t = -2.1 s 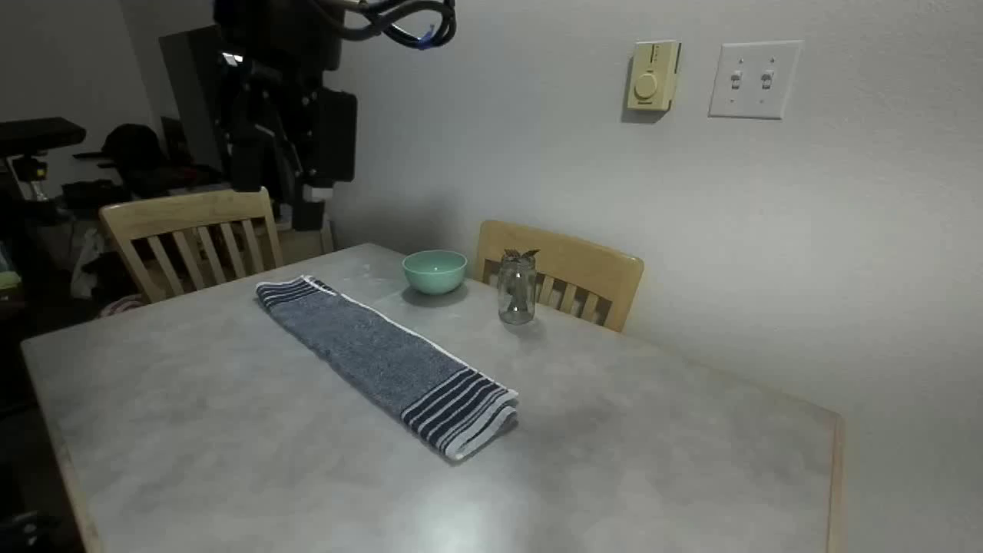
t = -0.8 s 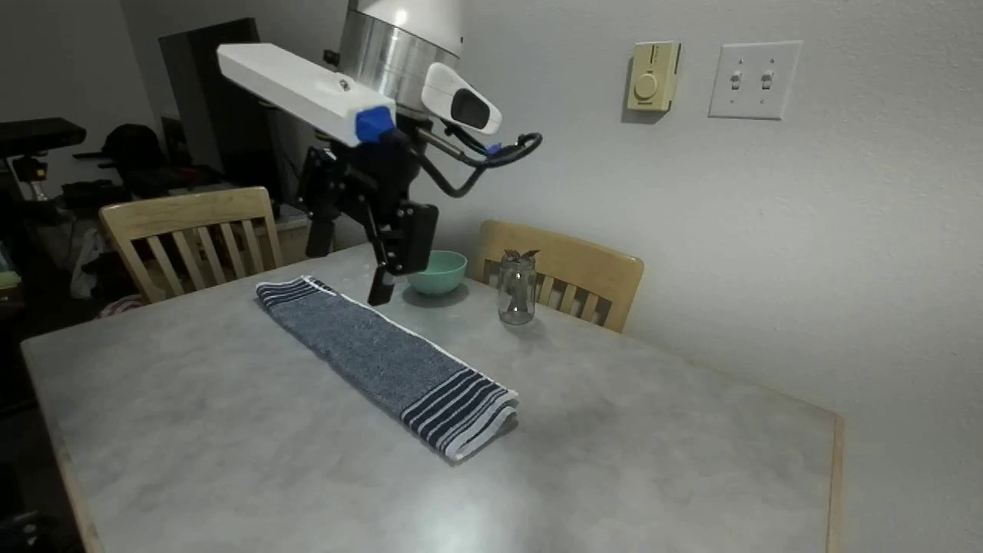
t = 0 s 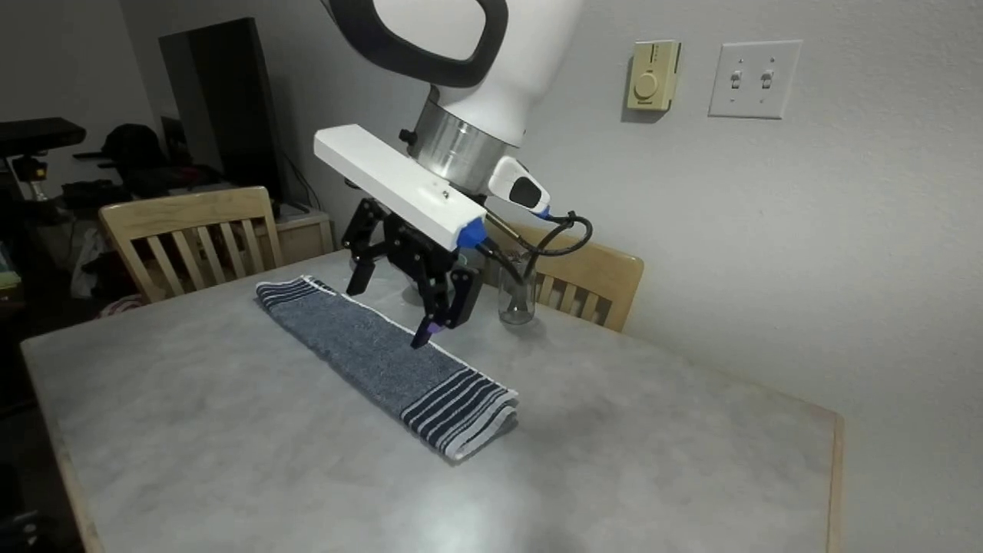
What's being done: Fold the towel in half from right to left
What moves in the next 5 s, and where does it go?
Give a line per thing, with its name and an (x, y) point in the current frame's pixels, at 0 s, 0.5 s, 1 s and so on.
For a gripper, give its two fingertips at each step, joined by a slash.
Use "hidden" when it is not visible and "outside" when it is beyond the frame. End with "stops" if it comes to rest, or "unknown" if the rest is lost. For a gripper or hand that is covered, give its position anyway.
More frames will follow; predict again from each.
gripper: (419, 345)/(358, 299) (464, 350)/(402, 311) (511, 384)/(450, 349) (500, 377)/(441, 345) (488, 381)/(435, 351) (492, 403)/(449, 369) (505, 424)/(465, 390) (496, 434)/(461, 395) (496, 433)/(468, 394) (488, 422)/(477, 408) (492, 413)/(488, 410)

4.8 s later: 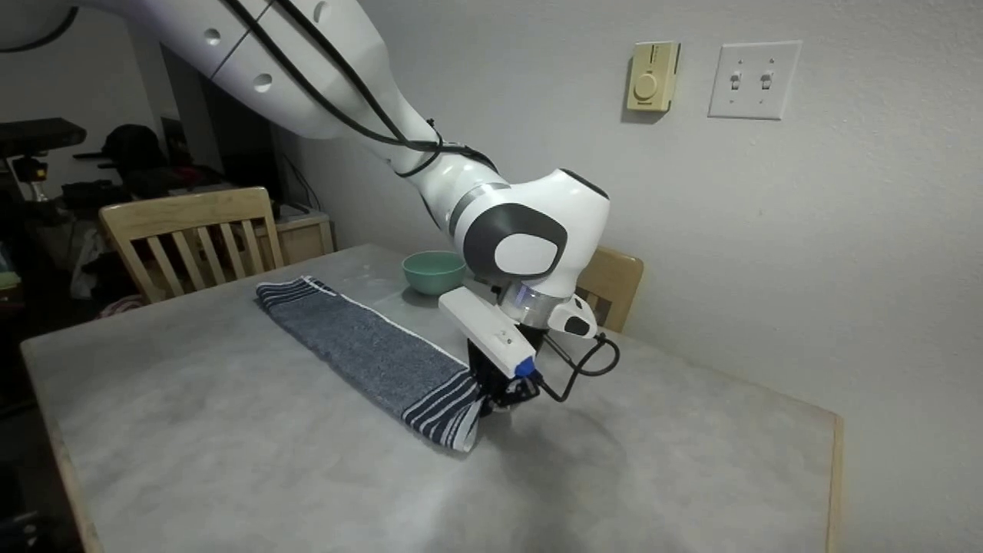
blue striped towel: (382, 361) (399, 375) (456, 425) (457, 423) (442, 408) (420, 390) (415, 379) (411, 370) (401, 359) (395, 356) (390, 363)
gripper: (484, 414)/(480, 410) (522, 416)/(517, 413) (609, 457)/(601, 454) (612, 420)/(603, 418) (492, 334)/(485, 332) (422, 297)/(416, 295) (399, 283)/(394, 282) (402, 284)/(397, 282) (391, 270)/(386, 268) (380, 266)/(375, 265) (368, 274)/(364, 273)

